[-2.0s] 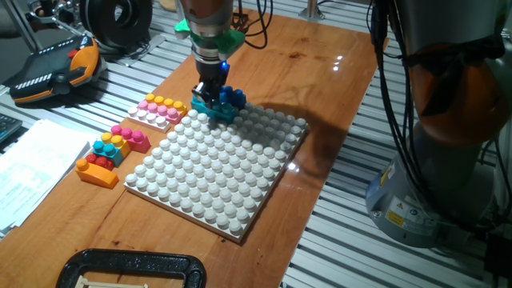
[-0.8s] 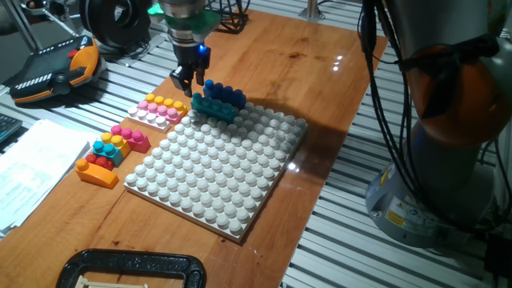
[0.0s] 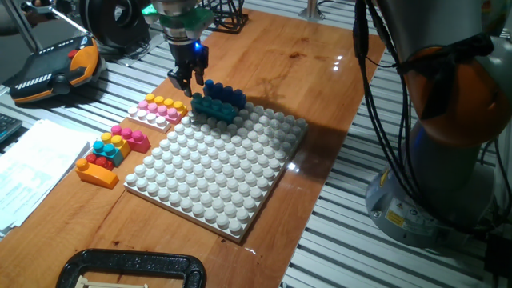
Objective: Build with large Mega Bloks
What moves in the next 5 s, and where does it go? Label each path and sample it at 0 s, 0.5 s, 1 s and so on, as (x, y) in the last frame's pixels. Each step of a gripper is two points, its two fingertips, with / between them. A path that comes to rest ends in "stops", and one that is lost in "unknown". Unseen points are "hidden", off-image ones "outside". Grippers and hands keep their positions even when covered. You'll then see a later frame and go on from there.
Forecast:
gripper: (190, 92)/(201, 82) (182, 93)/(193, 83) (170, 90)/(181, 81) (170, 90)/(180, 81) (168, 92)/(178, 82) (158, 94)/(169, 85) (157, 98)/(168, 89) (158, 101)/(168, 92) (160, 102)/(166, 96) (160, 101)/(165, 96) (157, 93)/(162, 88)

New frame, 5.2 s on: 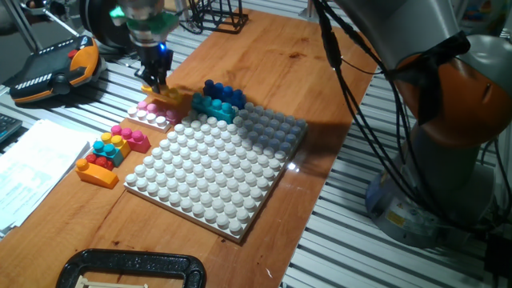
yellow four-stud block: (162, 95) (170, 94) (172, 95) (172, 95) (179, 102) (187, 110) (191, 114) (191, 114) (199, 122) stops
gripper: (157, 88)/(163, 83) (165, 86)/(171, 81) (167, 87)/(173, 83) (167, 87)/(173, 82) (171, 93)/(177, 88) (184, 103)/(190, 98) (187, 106)/(193, 101) (188, 108)/(194, 102) (196, 115)/(201, 110) (197, 118)/(202, 113) (198, 121)/(203, 115)

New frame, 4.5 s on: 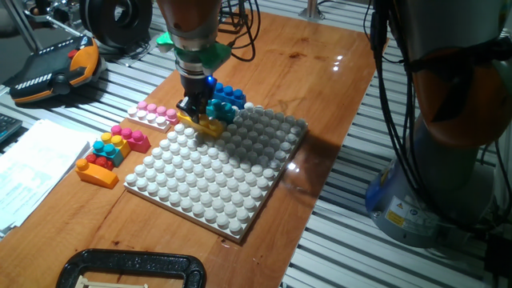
gripper: (197, 118)/(202, 113) (198, 121)/(203, 115) (197, 123)/(202, 117) (197, 125)/(203, 120) (197, 125)/(203, 120) (196, 123)/(202, 118) (192, 116)/(198, 109) (184, 104)/(190, 98) (184, 102)/(189, 98) (183, 103)/(190, 97) (173, 99)/(180, 94)

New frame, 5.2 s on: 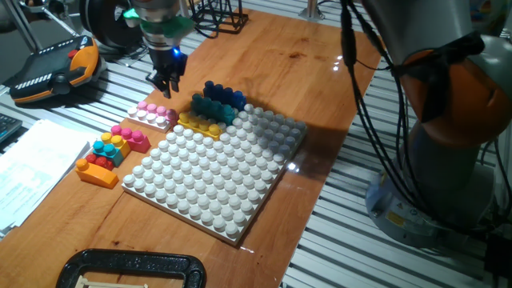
gripper: (169, 95)/(176, 89) (158, 86)/(165, 81) (158, 86)/(165, 81) (158, 86)/(164, 80) (154, 90)/(161, 84) (152, 100)/(159, 95) (152, 106)/(159, 101) (149, 110)/(160, 100) (152, 110)/(158, 104) stops

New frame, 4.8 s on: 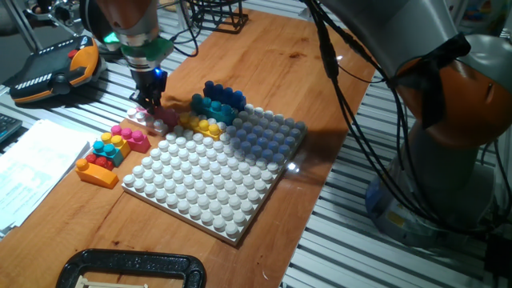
light pink four-stud block: (158, 114) (155, 107) (154, 101) (157, 104) (157, 106) (162, 117) (168, 128) (172, 137) (174, 138) (175, 139) (182, 140)
gripper: (152, 110)/(157, 104) (144, 101)/(150, 96) (146, 94)/(152, 89) (150, 96)/(157, 91) (150, 96)/(156, 91) (153, 106)/(160, 100) (164, 122)/(171, 116) (169, 130)/(175, 123) (172, 132)/(178, 125) (173, 132)/(178, 126) (180, 133)/(185, 126)

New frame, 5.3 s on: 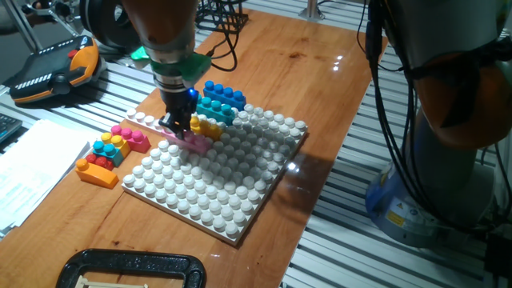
gripper: (181, 133)/(187, 127) (183, 136)/(188, 129) (183, 139)/(188, 133) (183, 142)/(188, 136) (184, 143)/(189, 137) (183, 144)/(188, 138) (183, 145)/(188, 140) (180, 143)/(187, 136) (180, 142)/(186, 135) (179, 137)/(185, 130) (178, 132)/(182, 126)

